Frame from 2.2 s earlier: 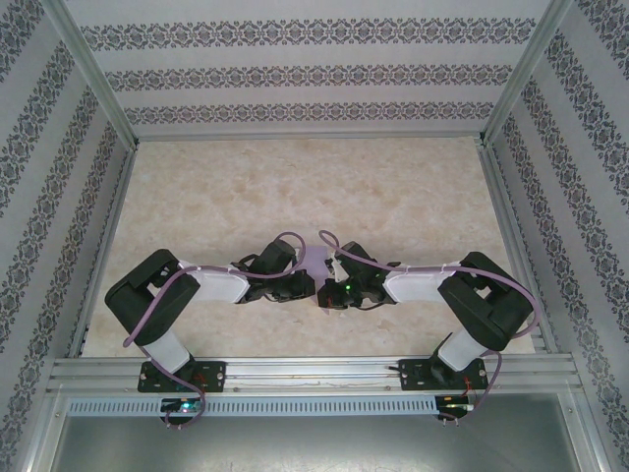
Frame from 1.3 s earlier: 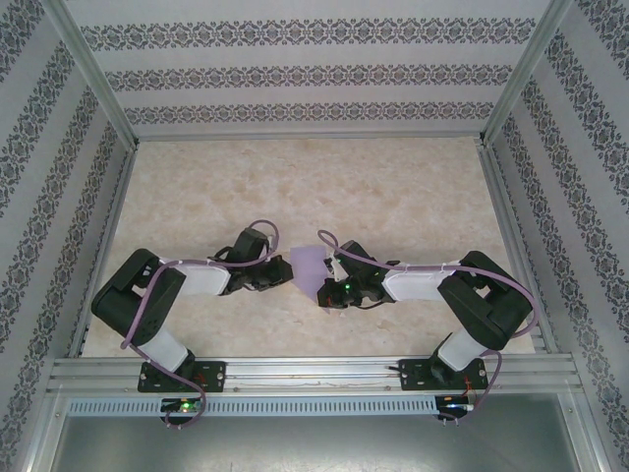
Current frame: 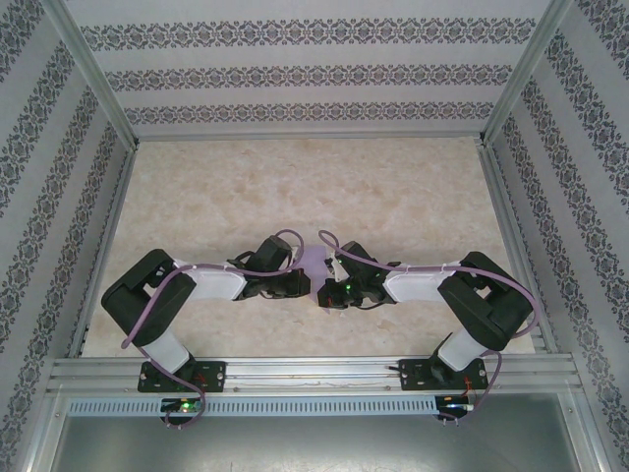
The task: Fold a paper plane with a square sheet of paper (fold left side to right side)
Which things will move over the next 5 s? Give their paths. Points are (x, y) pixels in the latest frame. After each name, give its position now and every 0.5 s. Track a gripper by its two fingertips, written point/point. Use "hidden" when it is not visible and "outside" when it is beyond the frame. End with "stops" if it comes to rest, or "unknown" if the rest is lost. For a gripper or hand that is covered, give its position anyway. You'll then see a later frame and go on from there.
robot's left gripper: (308, 289)/(310, 289) (308, 289)/(308, 289) (309, 288)/(309, 288) (308, 287)/(310, 286) (292, 263)/(301, 261) (268, 268)/(281, 265) (268, 267)/(281, 260) (283, 264)/(293, 258) (291, 257)/(293, 256) (294, 256)/(294, 256) (296, 253)/(296, 253)
robot's right gripper: (320, 303)/(320, 303) (322, 304)/(322, 304) (329, 310)/(329, 310) (342, 297)/(352, 298) (332, 280)/(348, 278) (314, 278)/(324, 275) (320, 272)/(320, 272) (322, 273)/(322, 273) (322, 273)/(324, 273) (329, 271)/(344, 266) (310, 295)/(328, 284)

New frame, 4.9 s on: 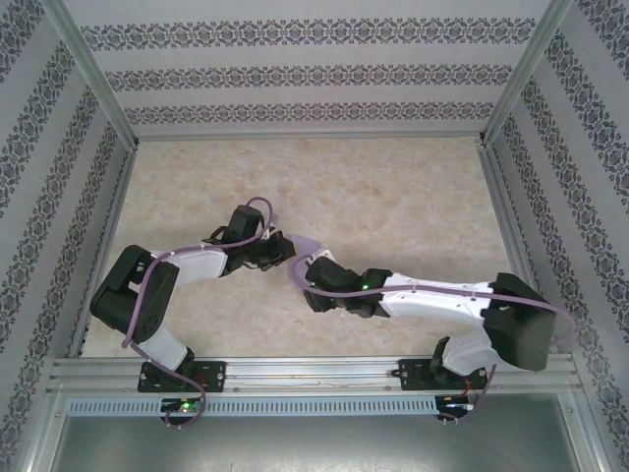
robot's left gripper: (296, 253)/(297, 253) (297, 252)/(297, 251) (297, 252)/(297, 251) (292, 253)/(297, 251) (262, 247)/(269, 242) (260, 257)/(267, 253) (272, 268)/(280, 264) (288, 278)/(300, 273) (297, 274)/(307, 270) stops
robot's right gripper: (313, 293)/(331, 283) (308, 296)/(324, 287) (314, 292)/(321, 288) (318, 293)/(318, 293) (317, 296)/(317, 295) (316, 299)/(316, 299) stops

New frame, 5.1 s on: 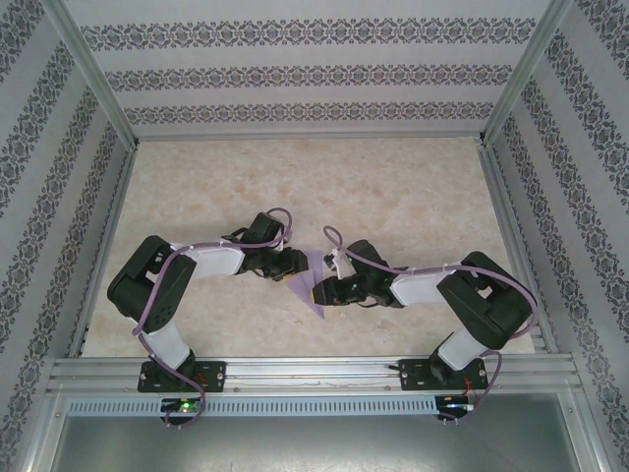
robot's left gripper: (296, 273)/(307, 269) (296, 273)/(307, 269) (296, 273)/(307, 269) (296, 273)/(306, 269) (296, 273)/(306, 269) (296, 273)/(306, 269) (296, 273)/(307, 269) (294, 271)/(309, 265) (306, 265)/(309, 264) (312, 274)/(313, 273) (310, 273)/(311, 273)
robot's right gripper: (311, 298)/(317, 298) (311, 285)/(319, 286) (309, 280)/(314, 281) (313, 279)/(313, 279) (317, 279)/(317, 279) stops

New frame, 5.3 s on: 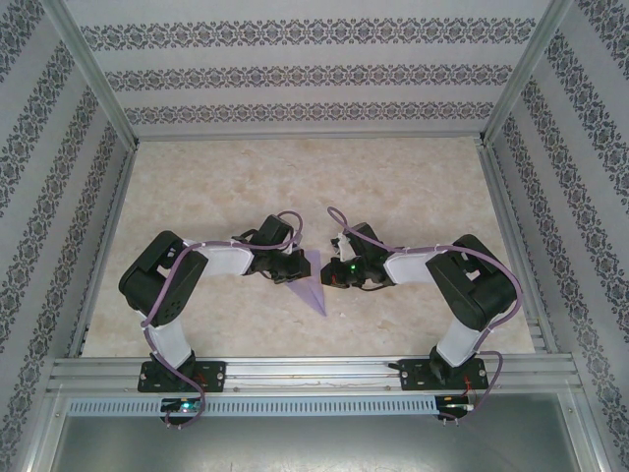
robot's right gripper: (321, 282)/(321, 282) (320, 282)/(320, 282) (319, 281)/(321, 281) (322, 269)/(331, 272) (315, 295)/(315, 295) (314, 305)/(314, 305) (316, 311)/(316, 311) (316, 312)/(316, 312) (317, 315)/(317, 315) (324, 315)/(324, 315) (315, 293)/(315, 293)

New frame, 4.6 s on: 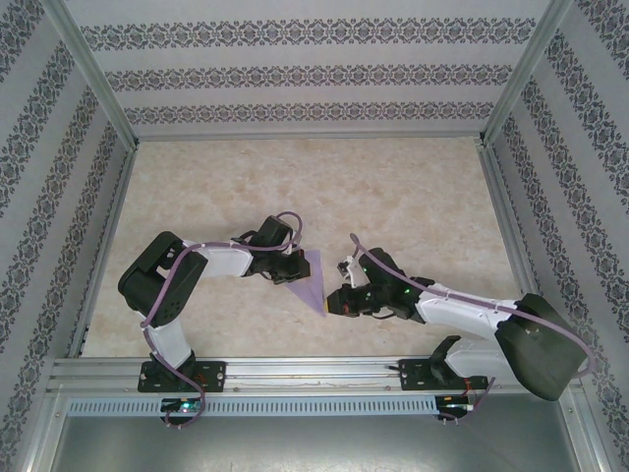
robot's right gripper: (324, 309)/(324, 309) (314, 293)/(314, 293) (317, 298)/(317, 298) (317, 299)/(317, 299) (317, 298)/(317, 298) (316, 298)/(316, 298) (315, 297)/(315, 297) (315, 297)/(315, 297) (315, 298)/(315, 298) (312, 297)/(312, 297) (310, 295)/(310, 295)

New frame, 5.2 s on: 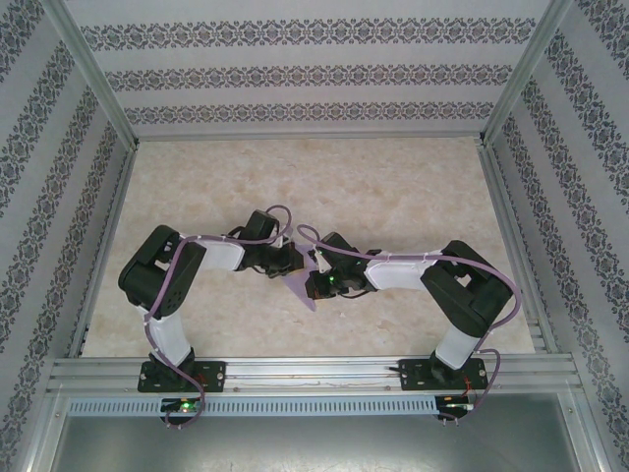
robot's left gripper: (303, 267)/(304, 266) (299, 257)/(301, 257) (297, 249)/(298, 249) (294, 242)/(295, 241) (285, 231)/(286, 231) (291, 241)/(293, 241) (303, 266)/(304, 266) stops

